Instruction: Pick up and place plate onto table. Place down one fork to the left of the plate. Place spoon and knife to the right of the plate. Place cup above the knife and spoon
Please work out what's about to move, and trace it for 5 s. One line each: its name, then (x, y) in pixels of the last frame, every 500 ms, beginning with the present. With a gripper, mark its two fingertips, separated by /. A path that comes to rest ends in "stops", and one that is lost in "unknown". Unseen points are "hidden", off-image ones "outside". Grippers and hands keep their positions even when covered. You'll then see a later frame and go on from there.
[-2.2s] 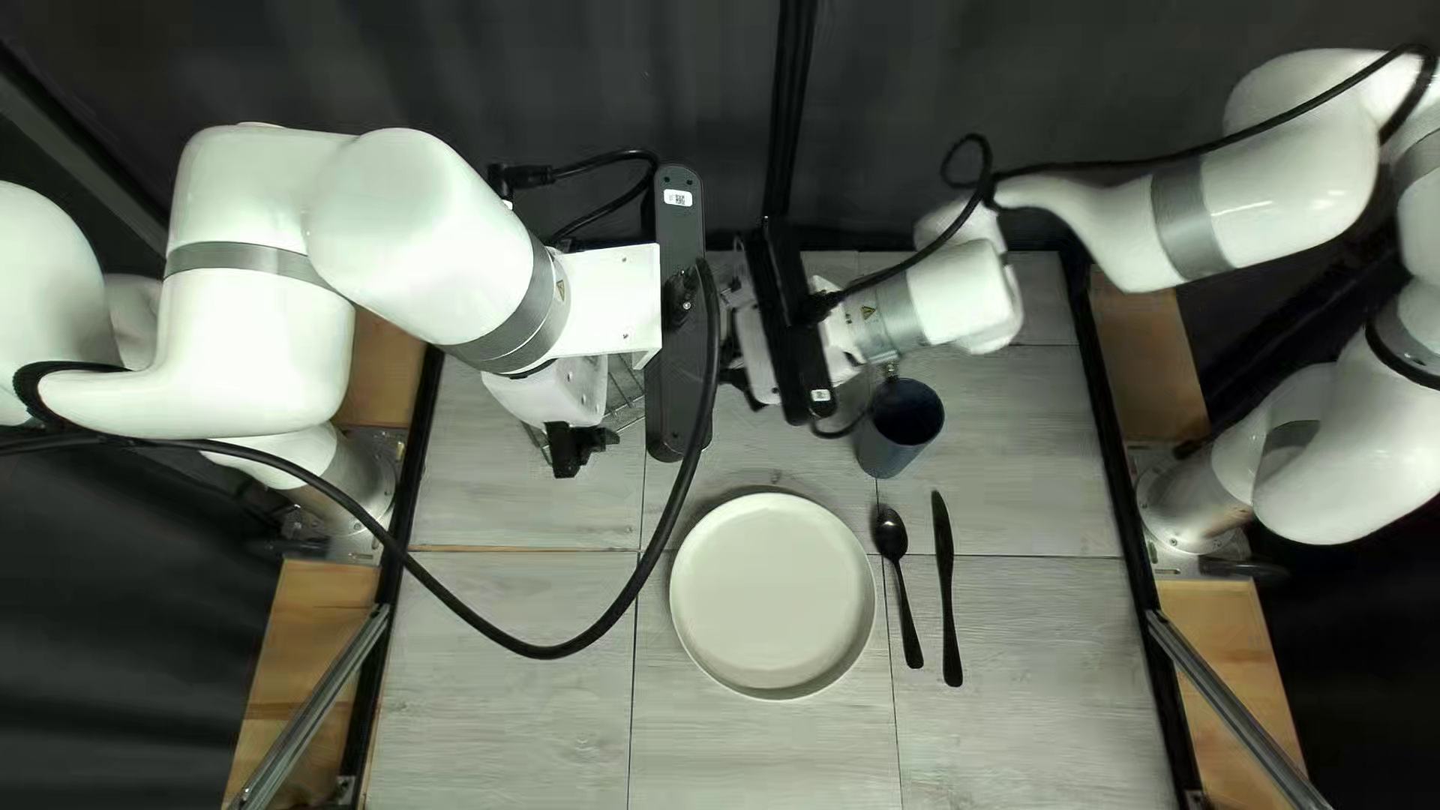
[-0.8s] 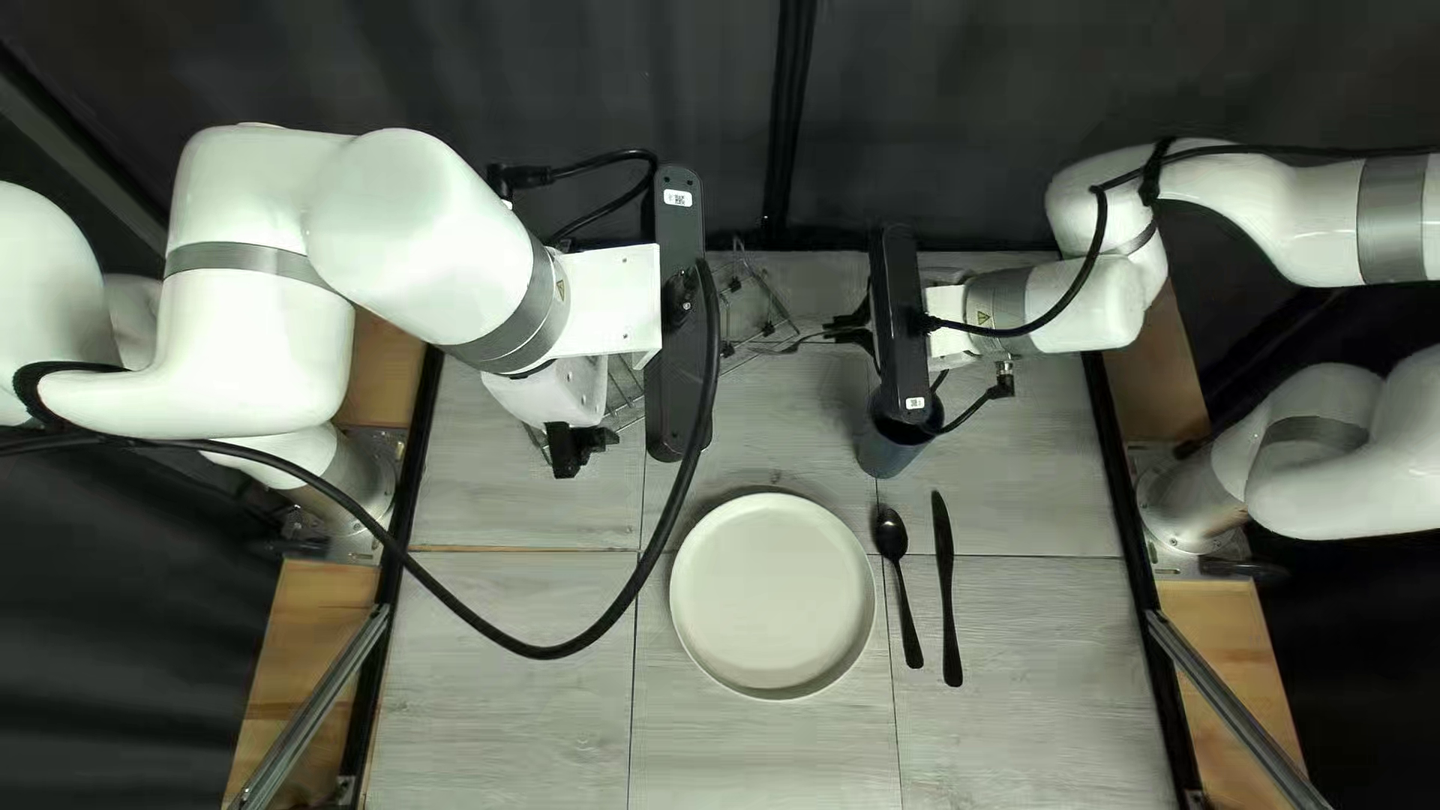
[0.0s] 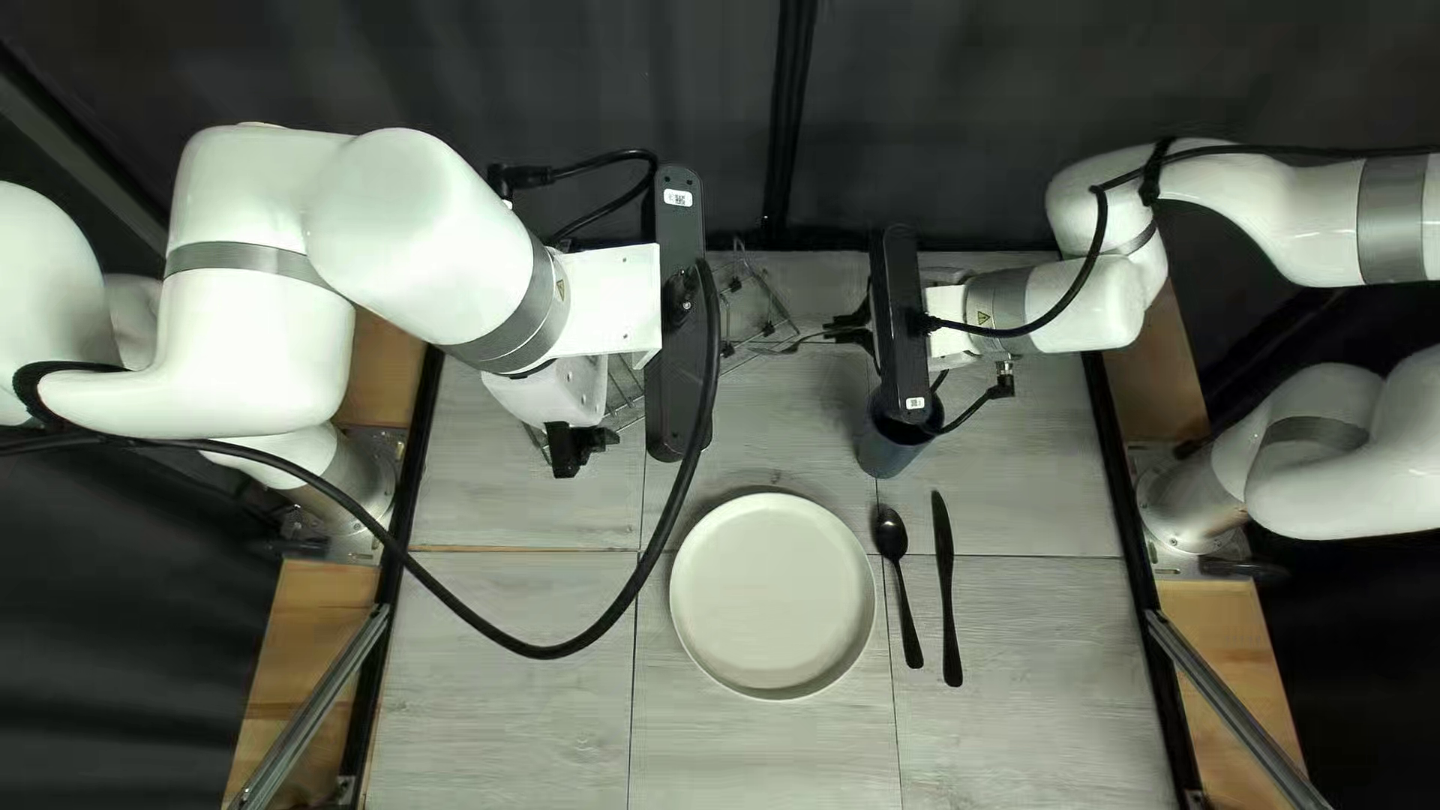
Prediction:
metal fork: (785, 344) (787, 344) (825, 341) (843, 333) (853, 367) stops
robot's left gripper: (595, 326)/(595, 436) (595, 326)/(595, 436) (595, 326)/(595, 436) (595, 326)/(595, 436) (595, 326)/(595, 436) (639, 353)/(655, 442) (658, 360)/(688, 437) (683, 348)/(729, 403) (715, 336)/(759, 385) (731, 340)/(779, 382) (748, 350)/(795, 393)
robot's right gripper: (830, 327)/(830, 327) (831, 328)/(831, 328) (877, 316)/(877, 316) (904, 318)/(904, 318) (912, 342)/(912, 342) stops

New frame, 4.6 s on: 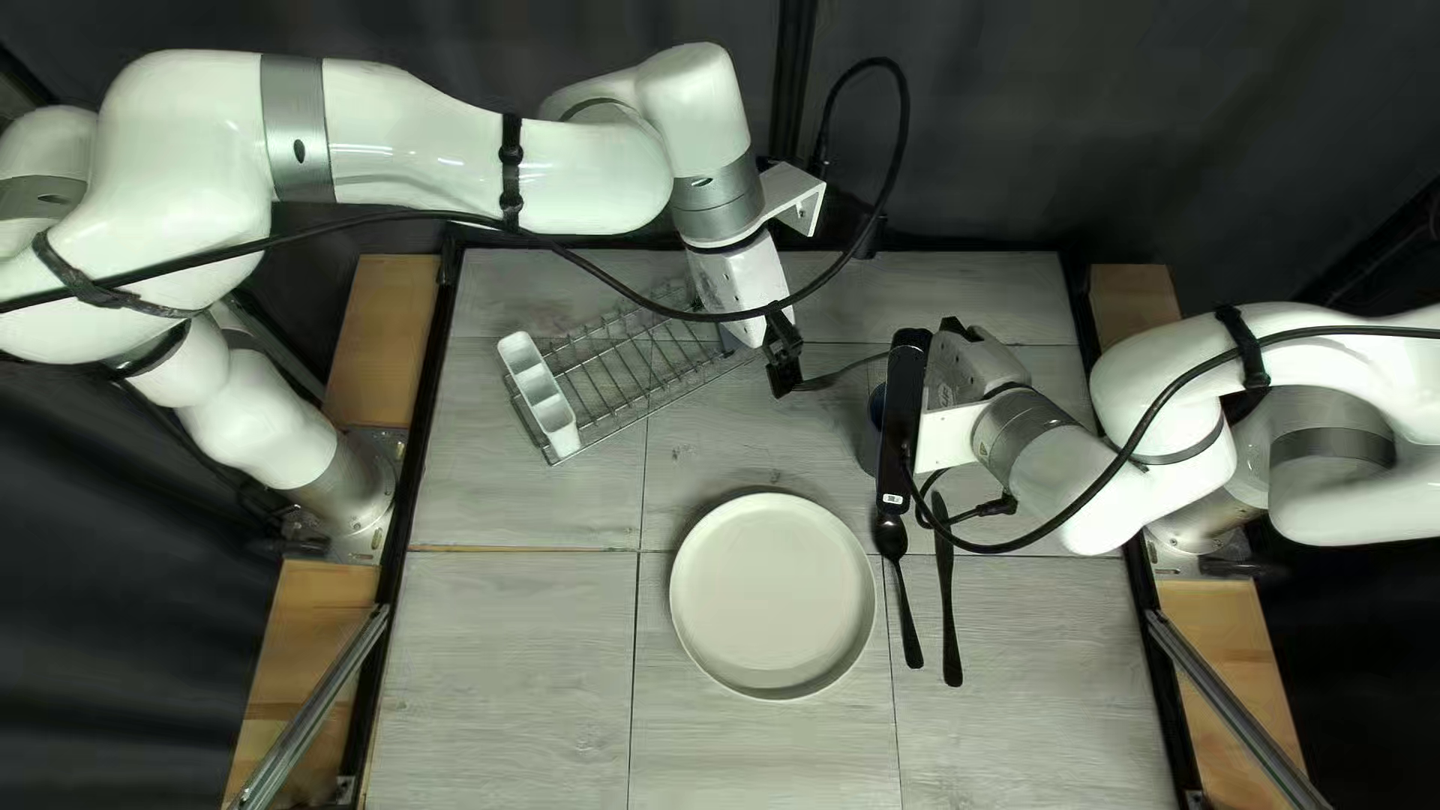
metal fork: (853, 367) (853, 367) (853, 367) (843, 364) (833, 361) (777, 369) (714, 393) (691, 422) (651, 459) (623, 485) (607, 507)
robot's left gripper: (736, 340)/(784, 382) (753, 353)/(799, 396) (780, 390)/(780, 390) (780, 390)/(780, 390) (769, 391)/(769, 391) (693, 401)/(693, 401) (634, 428)/(634, 428) (607, 444)/(607, 444) (576, 448)/(576, 448) (543, 461)/(543, 461) (517, 467)/(517, 467)
robot's right gripper: (912, 342)/(912, 342) (912, 342)/(912, 342) (912, 342)/(912, 342) (912, 342)/(912, 342) (913, 383)/(922, 308) stops

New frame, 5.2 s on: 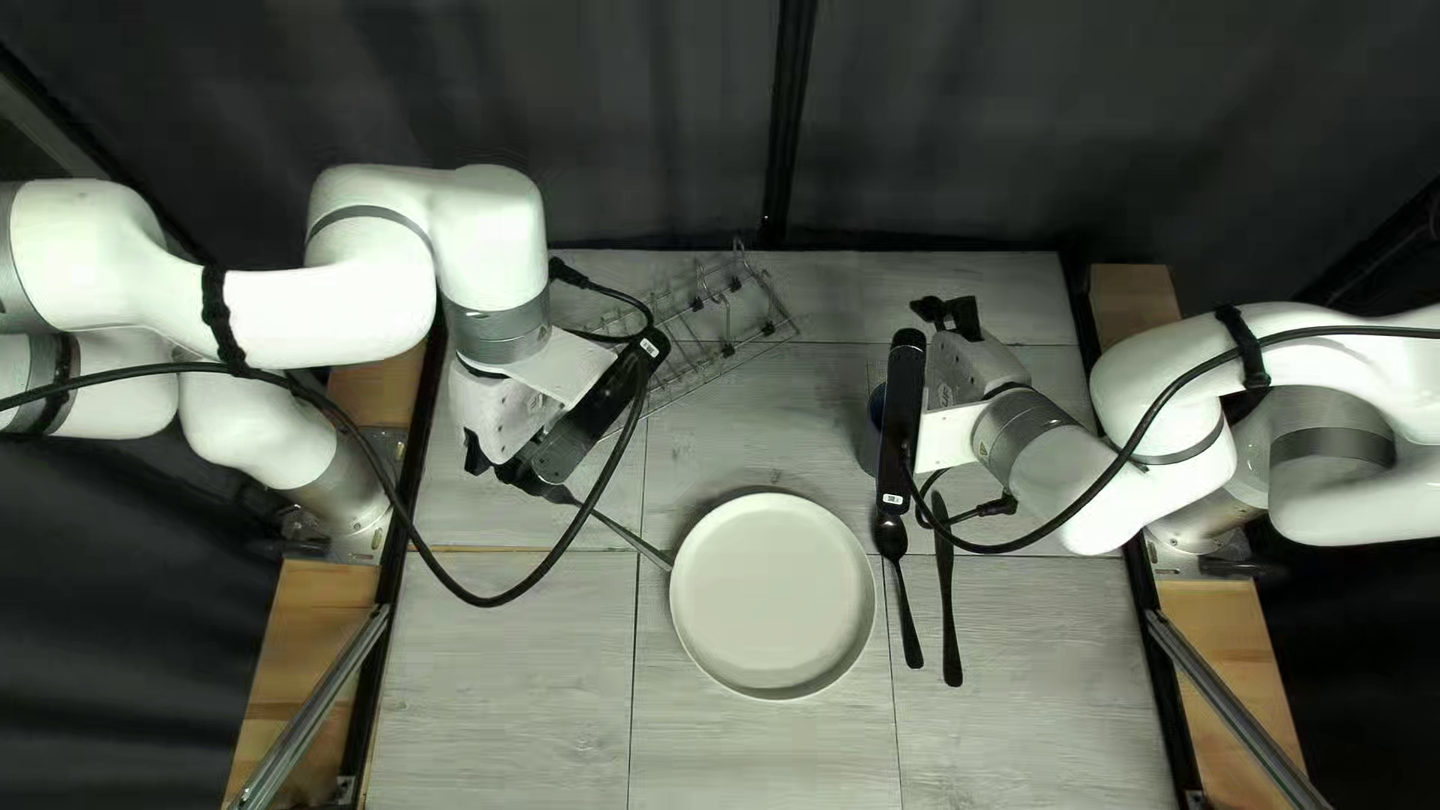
metal fork: (601, 520) (601, 520) (601, 520) (599, 522) (583, 541) (585, 550) (593, 573) (583, 610) (602, 610) (615, 600) (616, 587)
robot's left gripper: (517, 468)/(517, 468) (517, 468)/(517, 468) (517, 468)/(517, 468) (517, 468)/(517, 468) (525, 469)/(525, 469) (539, 474)/(539, 474) (556, 486)/(556, 486) (572, 515)/(572, 515) (604, 521)/(604, 521) (622, 521)/(622, 521) (627, 512)/(627, 512)
robot's right gripper: (913, 383)/(922, 308) (916, 383)/(925, 308) (995, 380)/(1015, 293) (1061, 456)/(1089, 358) stops

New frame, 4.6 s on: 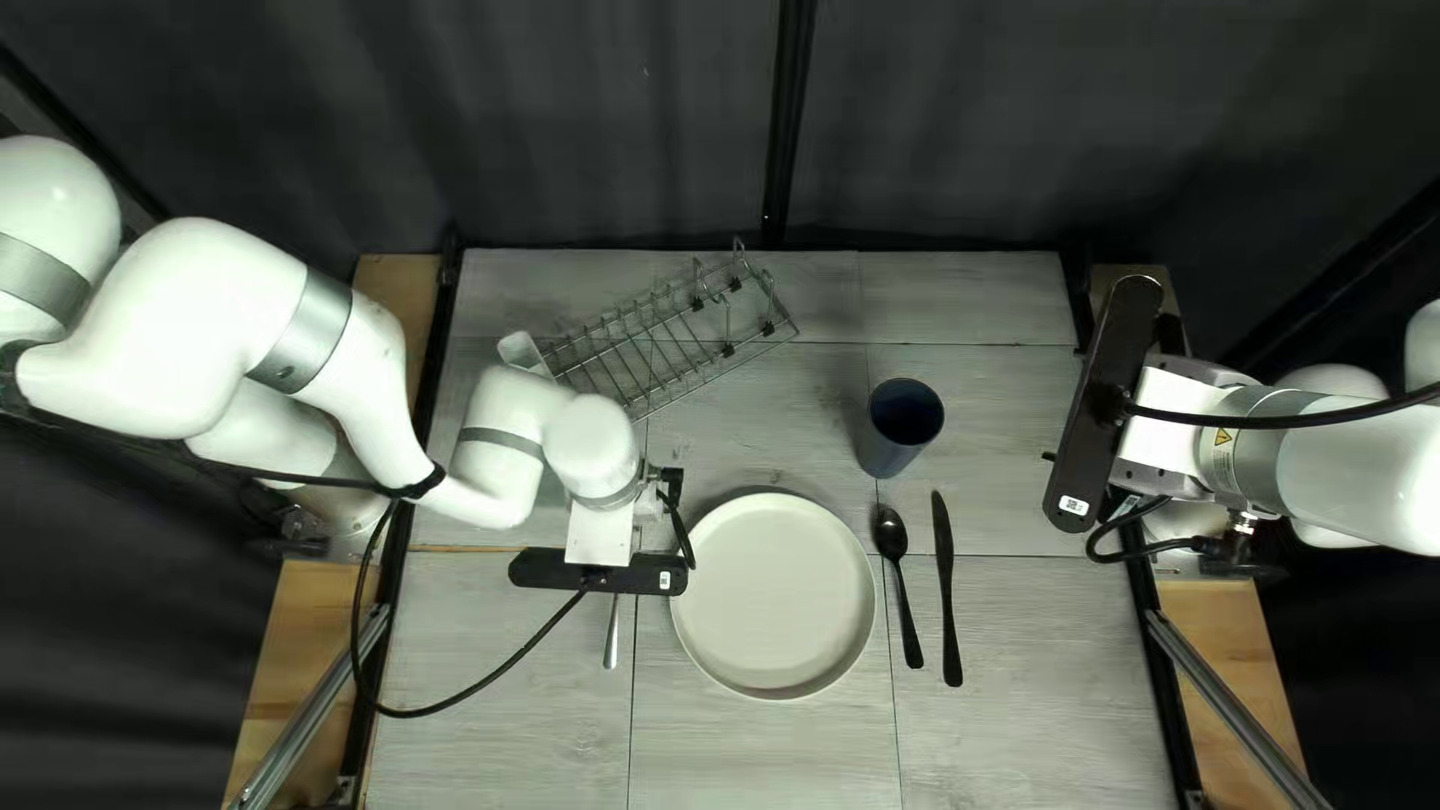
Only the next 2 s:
metal fork: (616, 599) (616, 585) (615, 572) stops
robot's left gripper: (623, 520)/(623, 520) (627, 511)/(627, 511) (658, 506)/(587, 502) (654, 480)/(581, 485) (629, 426)/(565, 479)

